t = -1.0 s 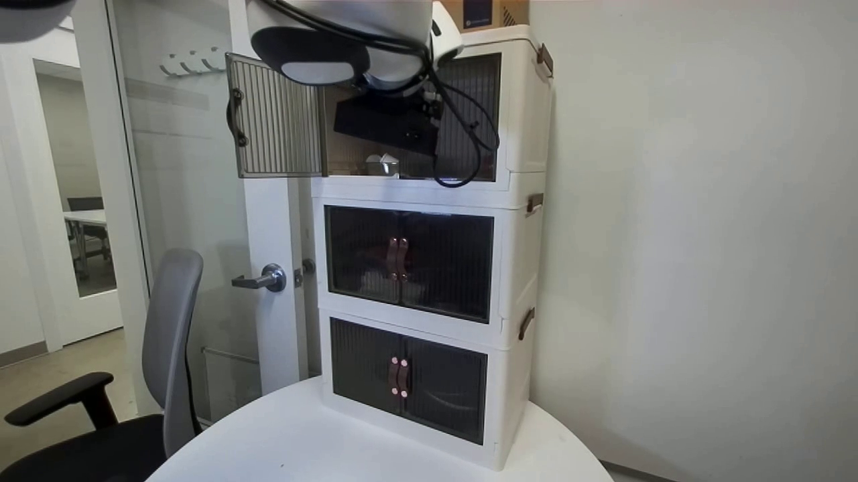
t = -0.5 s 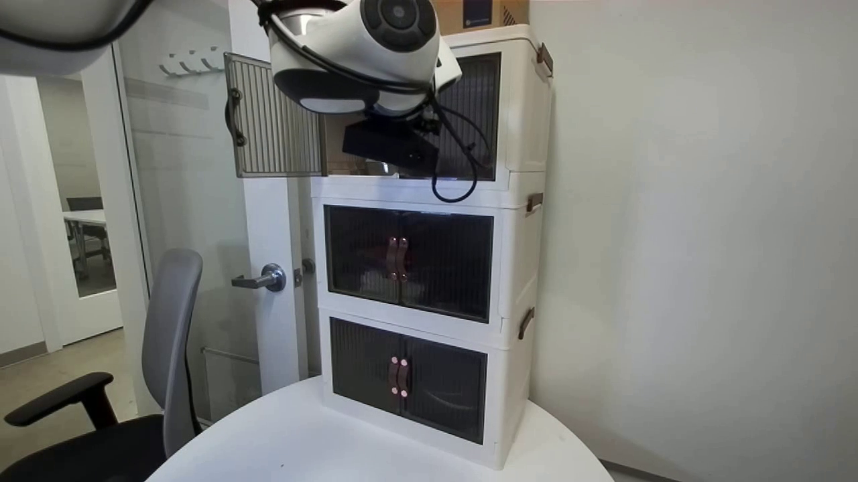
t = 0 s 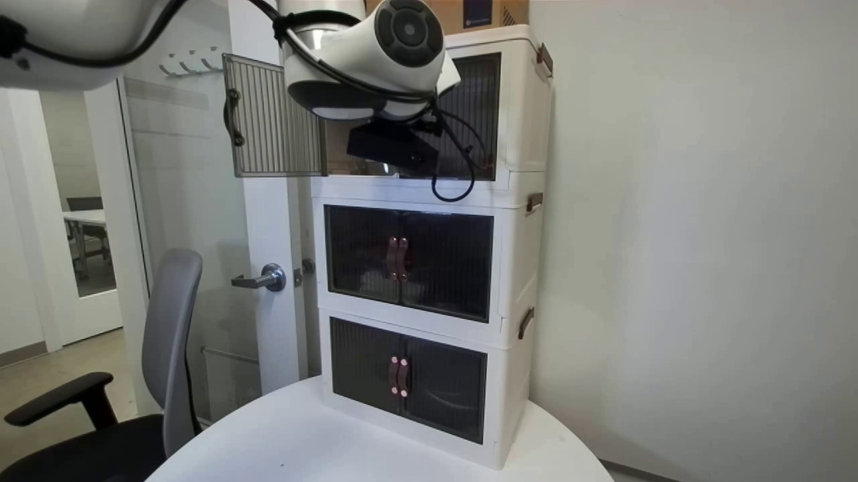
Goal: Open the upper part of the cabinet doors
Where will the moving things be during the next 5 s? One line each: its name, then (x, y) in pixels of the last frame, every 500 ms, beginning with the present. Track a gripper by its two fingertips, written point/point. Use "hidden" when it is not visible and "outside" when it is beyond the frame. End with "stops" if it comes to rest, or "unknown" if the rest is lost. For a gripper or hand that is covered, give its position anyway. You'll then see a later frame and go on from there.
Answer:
gripper: (415, 139)/(372, 127) (402, 137)/(360, 121) (397, 138)/(355, 120) (394, 137)/(353, 116) (385, 132)/(344, 105) (380, 129)/(337, 97) (431, 94)/(379, 76) (480, 24)/(420, 34) outside outside outside

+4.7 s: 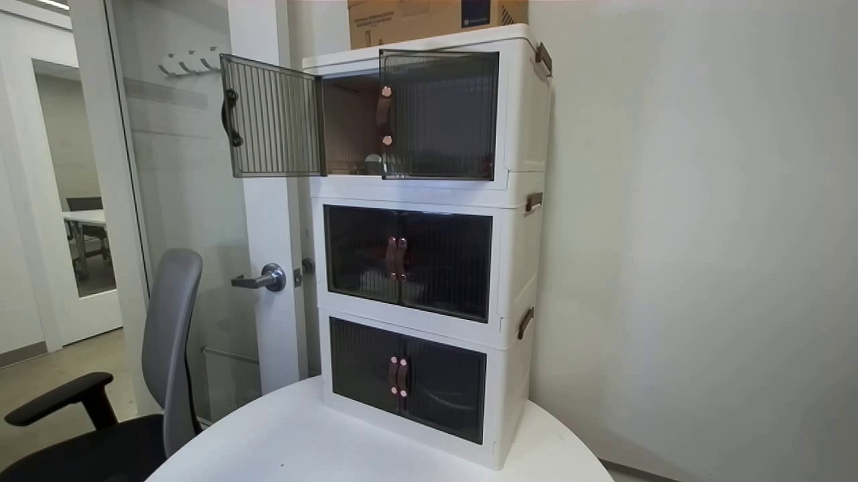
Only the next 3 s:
gripper: outside outside outside (327, 43)/(254, 23) (314, 74)/(247, 80) (313, 65)/(247, 100) (317, 62)/(249, 113)

